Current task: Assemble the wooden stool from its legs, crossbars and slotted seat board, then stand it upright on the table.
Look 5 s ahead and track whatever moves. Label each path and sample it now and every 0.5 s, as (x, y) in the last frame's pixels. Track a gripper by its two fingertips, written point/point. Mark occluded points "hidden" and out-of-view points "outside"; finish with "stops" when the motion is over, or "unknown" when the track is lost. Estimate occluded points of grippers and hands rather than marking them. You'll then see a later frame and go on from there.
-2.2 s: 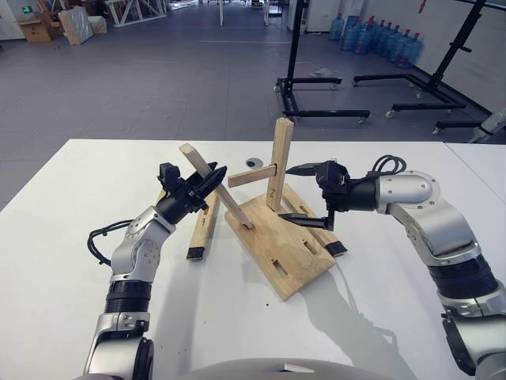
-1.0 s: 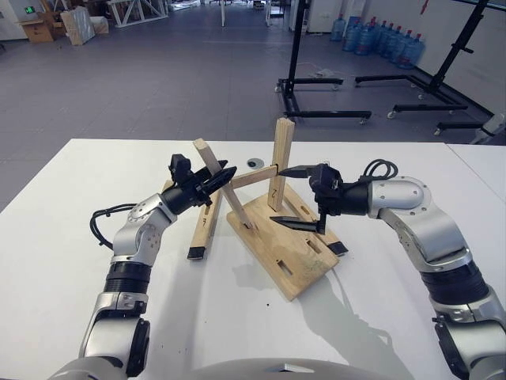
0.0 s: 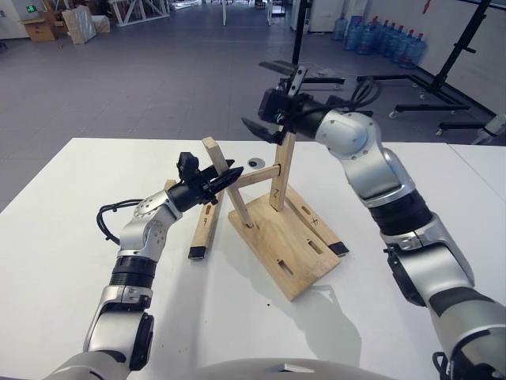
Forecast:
slotted wooden seat board: (284, 244) (285, 245) (292, 246) stops
wooden leg: (229, 184) (232, 188) (243, 190) (250, 192) (248, 191) stops
wooden leg marked 2: (283, 165) (285, 167) (295, 168) (303, 169) (301, 169) stops
wooden crossbar: (257, 177) (258, 180) (269, 183) (278, 185) (275, 184) stops
left gripper: (235, 160)/(244, 167) (238, 165)/(247, 173) (250, 169)/(260, 178) (259, 172)/(269, 182) (257, 177)/(267, 188) (237, 181)/(253, 198) (193, 181)/(219, 197) (155, 188)/(185, 191) (151, 198)/(176, 199) (153, 203)/(172, 203) (157, 204)/(167, 205)
right gripper: (259, 64)/(242, 119) (252, 126)/(246, 165) (263, 92)/(249, 138) (276, 72)/(257, 122) (279, 110)/(265, 155) (277, 103)/(258, 147) (278, 98)/(256, 142) (314, 82)/(287, 109) (369, 0)/(325, 18) (364, 5)/(316, 37) (361, 16)/(311, 47)

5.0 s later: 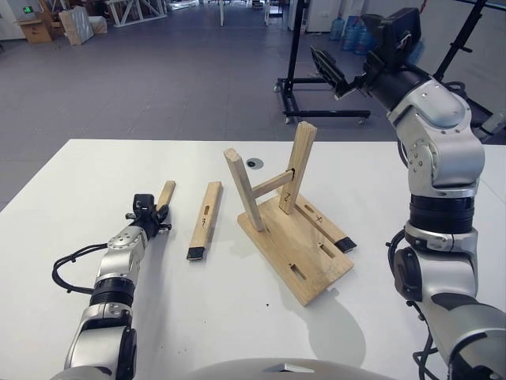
wooden crossbar: (163, 200) (203, 44) (244, 68) (253, 76) (255, 75) (254, 91) (253, 110) (254, 113) (255, 115) (350, 70) (362, 122)
left gripper: (157, 204)/(167, 205) (184, 59)/(202, 69) (225, 80)/(240, 91) (234, 86)/(249, 97) (234, 87)/(249, 98) (234, 101)/(249, 111) (236, 117)/(250, 127) (233, 117)/(252, 130) (228, 113)/(255, 133) (154, 84)/(189, 81) (140, 104)/(175, 98)
right gripper: (361, 16)/(311, 47) (345, 45)/(325, 24) (265, 68)/(260, 23) (262, 70)/(254, 21) (256, 58)/(249, 35) (257, 70)/(251, 59) (257, 89)/(252, 79) (259, 94)/(253, 84) (260, 97)/(254, 88) (359, 46)/(353, 35) (369, 110)/(361, 102)

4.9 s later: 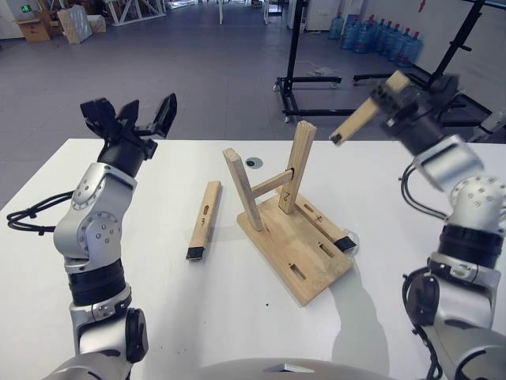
wooden crossbar: (369, 108) (331, 177) (324, 185) (322, 186) (322, 189) stops
left gripper: (138, 100)/(174, 93) (146, 122)/(179, 117) (150, 123)/(184, 119) (151, 123)/(185, 119) (154, 123)/(187, 120) (156, 123)/(190, 120) (157, 123)/(191, 122) (158, 125)/(192, 123) (160, 127)/(193, 125) (158, 139)/(191, 138) (157, 152)/(188, 152)
right gripper: (379, 97)/(371, 89) (330, 161)/(323, 158) (326, 168)/(319, 165) (323, 169)/(315, 167) (321, 171)/(313, 171) (322, 170)/(313, 173) (323, 168)/(311, 172) (361, 118)/(338, 121) (375, 83)/(340, 87) (376, 115)/(347, 122) (378, 148)/(354, 157)

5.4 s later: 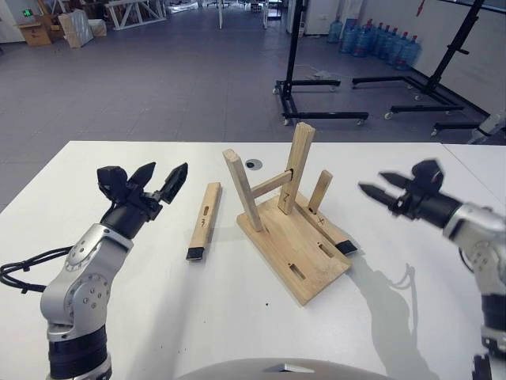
wooden crossbar: (320, 192) (321, 192) (321, 191) (320, 182) (316, 162) (312, 141) (306, 144) (300, 147) (294, 150) (265, 154) (265, 159)
wooden leg marked 4: (320, 221) (320, 221) (321, 220) (312, 213) (289, 197) (265, 180) (257, 183) (254, 184) (251, 185) (226, 186) (223, 187)
left gripper: (156, 162)/(187, 162) (167, 165)/(199, 166) (175, 167)/(207, 170) (186, 165)/(216, 167) (211, 157)/(234, 156) (236, 148)/(251, 145) (234, 140)/(248, 136) (235, 143)/(248, 139) (235, 146)/(248, 142) (212, 150)/(225, 147) (217, 150)/(227, 151)
right gripper: (379, 173)/(359, 184) (349, 200)/(331, 212) (331, 217)/(316, 228) (324, 215)/(312, 225) (307, 205)/(298, 218) (290, 195)/(283, 212) (283, 199)/(277, 217) (280, 202)/(272, 222) (277, 205)/(268, 226) (364, 187)/(345, 217) (336, 233)/(336, 272)

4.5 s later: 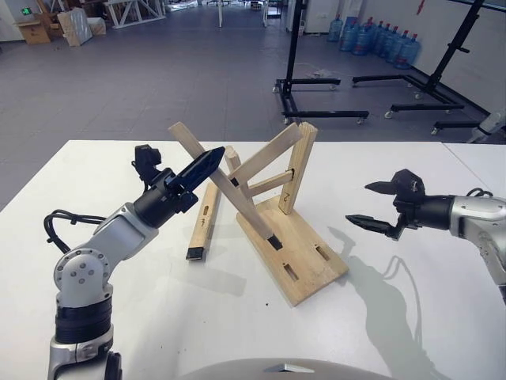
slotted wooden seat board: (291, 249) (285, 249) (277, 247) (269, 245) (269, 245) (272, 241) (270, 244) (266, 249) stops
wooden leg: (243, 189) (239, 185) (239, 180) (239, 175) (238, 176) (243, 174) (237, 177) (231, 180) stops
wooden crossbar: (265, 154) (265, 159) (272, 188) (279, 216) (288, 233) (294, 240) (291, 250) (284, 253) (281, 252) (277, 250) (277, 250)
wooden leg marked 4: (226, 186) (223, 187) (230, 204) (236, 222) (244, 230) (250, 235) (245, 247) (235, 252) (232, 249) (227, 249) (226, 248)
left gripper: (212, 150)/(225, 147) (217, 150)/(227, 151) (232, 171)/(240, 177) (247, 191)/(253, 203) (258, 206)/(264, 226) (266, 215)/(273, 239) (255, 236)/(264, 268) (243, 235)/(255, 278) (241, 227)/(251, 279) (238, 146)/(256, 204) (250, 90)/(284, 128)
right gripper: (364, 187)/(345, 217) (336, 233)/(336, 272) (330, 226)/(325, 263) (324, 220)/(314, 255) (319, 227)/(310, 263) (318, 230)/(308, 266) (314, 236)/(305, 272) (311, 240)/(302, 275) (312, 241)/(303, 278) (310, 240)/(300, 275) (308, 235)/(297, 271)

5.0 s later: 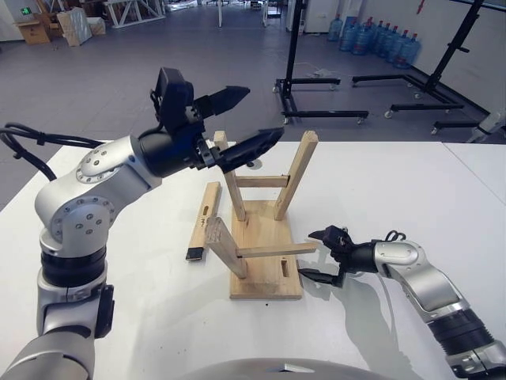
wooden leg: (231, 177) (231, 177) (230, 176) (230, 176) (216, 177) stops
wooden leg marked 2: (296, 176) (295, 176) (295, 176) (294, 176) (277, 170) stops
wooden crossbar: (262, 182) (261, 181) (261, 181) (261, 180) (247, 179) stops
wooden crossbar: (277, 250) (273, 250) (270, 250) (268, 249) (269, 242) stops
wooden leg marked 3: (204, 220) (204, 220) (204, 220) (204, 220) (204, 220) (204, 220) (204, 220) (202, 220) (200, 219) (196, 218) (193, 113)
left gripper: (250, 90)/(284, 128) (247, 113)/(269, 154) (244, 137)/(255, 179) (236, 138)/(240, 181) (251, 182)/(255, 222) (189, 73)/(202, 116) (183, 183)/(208, 200) (182, 228)/(207, 233) (185, 229)/(203, 234) (184, 230)/(198, 234) (180, 129)/(201, 132)
right gripper: (308, 235)/(297, 271) (306, 227)/(296, 261) (304, 219)/(295, 252) (303, 215)/(294, 246) (302, 221)/(293, 253) (305, 221)/(294, 253) (306, 226)/(292, 256) (306, 228)/(291, 258) (305, 229)/(290, 258) (305, 230)/(289, 259) (345, 198)/(321, 218)

